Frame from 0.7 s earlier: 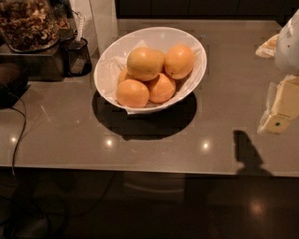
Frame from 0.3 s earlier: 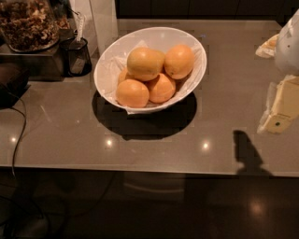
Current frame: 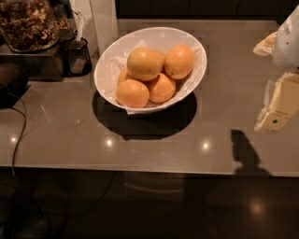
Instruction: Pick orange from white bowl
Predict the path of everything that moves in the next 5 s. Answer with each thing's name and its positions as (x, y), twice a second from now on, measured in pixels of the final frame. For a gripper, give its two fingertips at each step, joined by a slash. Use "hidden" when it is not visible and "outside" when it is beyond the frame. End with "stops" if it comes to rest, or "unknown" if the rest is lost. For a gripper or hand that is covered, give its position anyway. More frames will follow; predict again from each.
robot gripper: (255, 51)/(258, 128) (226, 42)/(231, 112) (207, 39)/(216, 108) (193, 38)/(205, 104) (179, 31)/(192, 93) (168, 26)/(181, 84) (163, 26)/(175, 82) (156, 29)/(167, 81) (151, 34)/(161, 81) (146, 39)/(155, 81) (141, 44)/(149, 82)

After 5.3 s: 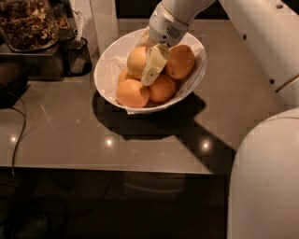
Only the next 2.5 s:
yellowish orange: (144, 64) (143, 64) (144, 64) (151, 61) (159, 57) (163, 56)
robot gripper: (138, 48)/(145, 83) (140, 50)/(144, 83) (141, 51)/(144, 82) (148, 47)/(151, 81) (155, 42)/(158, 80) (159, 39)/(163, 80)

